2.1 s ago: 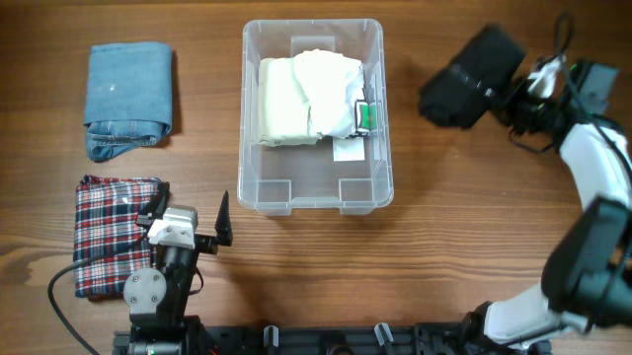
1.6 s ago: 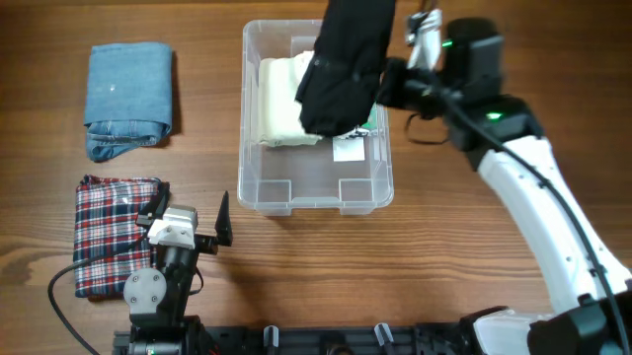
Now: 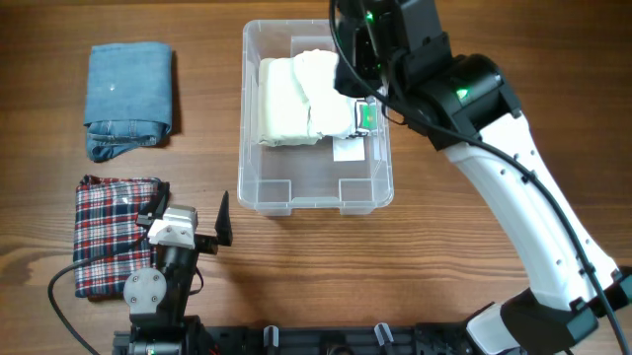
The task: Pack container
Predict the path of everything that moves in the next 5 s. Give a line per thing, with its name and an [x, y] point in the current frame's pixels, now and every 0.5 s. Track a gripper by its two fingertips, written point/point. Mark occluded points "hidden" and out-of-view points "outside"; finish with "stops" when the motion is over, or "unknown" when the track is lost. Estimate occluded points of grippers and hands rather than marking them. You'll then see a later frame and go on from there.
black folded garment: [363, 35] [363, 39] [353, 76] stops
robot's right gripper: [382, 29]/[389, 29] [377, 29]/[383, 29] [359, 72]/[368, 70] [320, 81]/[353, 73] [376, 41]/[377, 41] [328, 14]/[334, 14] outside outside [456, 23]/[456, 23] [404, 41]/[404, 41] [390, 54]/[390, 54]

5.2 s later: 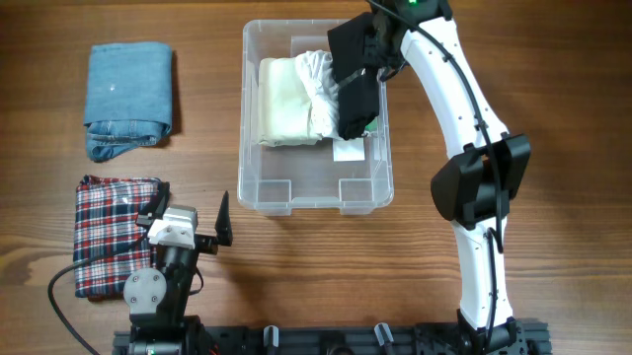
black folded garment: [355, 76] [344, 75] [335, 77] [327, 81] [319, 85] [318, 87] [333, 89] [342, 91] [346, 92] [350, 89] [351, 87]
robot's right gripper: [386, 58]/[386, 58] [370, 59]/[370, 59] [310, 75]/[310, 75] [299, 80]/[299, 79] [272, 78]/[273, 78] [287, 81]/[288, 81] [320, 77]/[320, 77] [321, 84]/[322, 84] [325, 117]/[325, 117] [328, 67]/[331, 67] [339, 56]/[342, 56]

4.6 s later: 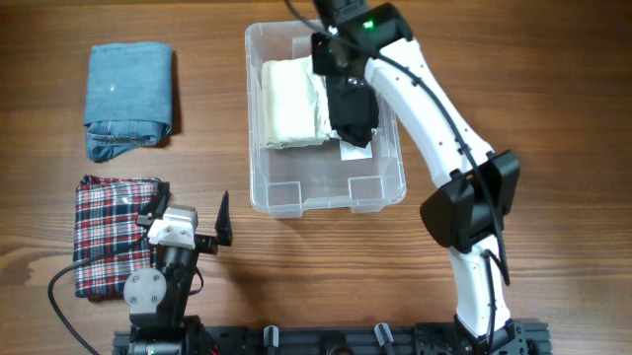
robot's left gripper: [171, 184]/[225, 193] [171, 184]/[225, 193] [171, 184]/[225, 193] [171, 184]/[225, 193] [171, 184]/[225, 193] [171, 184]/[225, 193] [160, 179]/[218, 189] [144, 141]/[201, 143] [121, 86]/[175, 78] [124, 115]/[174, 110] [118, 95]/[167, 102]
robot's right gripper: [334, 55]/[337, 55] [336, 62]/[339, 62] [348, 48]/[367, 51] [505, 37]/[550, 69] [535, 45]/[579, 81] [537, 35]/[580, 72] stops

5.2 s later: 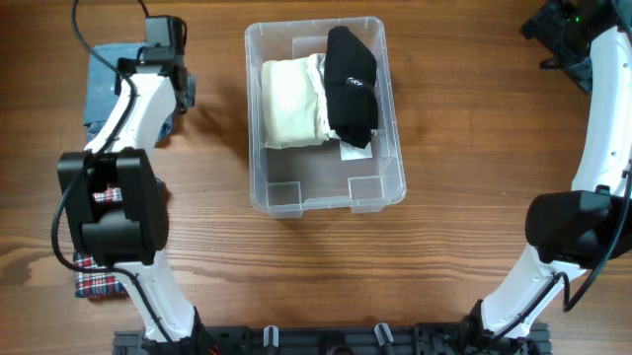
folded blue jeans: [129, 99] [129, 99] [129, 99] [127, 98] [119, 97] [128, 86] [193, 28] [273, 57] [342, 130] [335, 149] [330, 161]
robot's left gripper: [127, 81]/[175, 91] [135, 87]/[180, 98] [132, 95]/[176, 106] [119, 90]/[163, 101] [135, 98]/[147, 100] [125, 97]/[129, 97] [142, 31]/[147, 32] [314, 112]/[317, 116] [338, 141]/[339, 146] [316, 130]/[333, 179] [371, 113]/[374, 115]

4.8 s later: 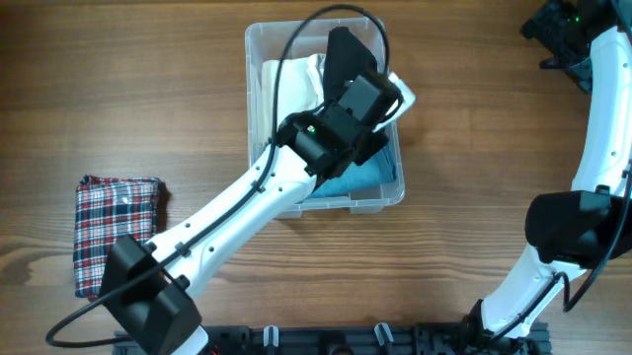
folded plaid cloth: [117, 237] [117, 237] [117, 237] [117, 237] [117, 237] [117, 237] [117, 237] [117, 237] [119, 229] [129, 189] [137, 158]
robot's left gripper: [362, 113]/[369, 122] [366, 137]/[366, 137] [350, 181]/[354, 182] [372, 94]/[376, 95] [364, 138]/[367, 140] [327, 116]/[354, 123] [103, 156]/[158, 120] [104, 256]/[116, 208] [128, 235]/[128, 235] [143, 160]/[143, 160] [127, 121]/[130, 111]

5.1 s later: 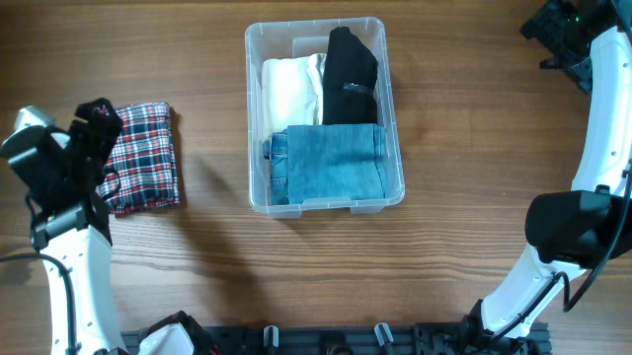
folded plaid cloth: [137, 158] [137, 158] [137, 158] [137, 158] [128, 136] [120, 115] [144, 102] [304, 126] [322, 152] [323, 162] [324, 161]
robot's left gripper: [91, 137]/[108, 103] [78, 172]/[105, 139] [77, 157]/[112, 132] [95, 173]/[125, 149] [108, 168]/[133, 145] [123, 158]/[126, 154] [108, 69]/[112, 66] [327, 118]/[332, 126] [320, 141]/[324, 148] [324, 148]/[331, 168] [325, 101]/[350, 145]

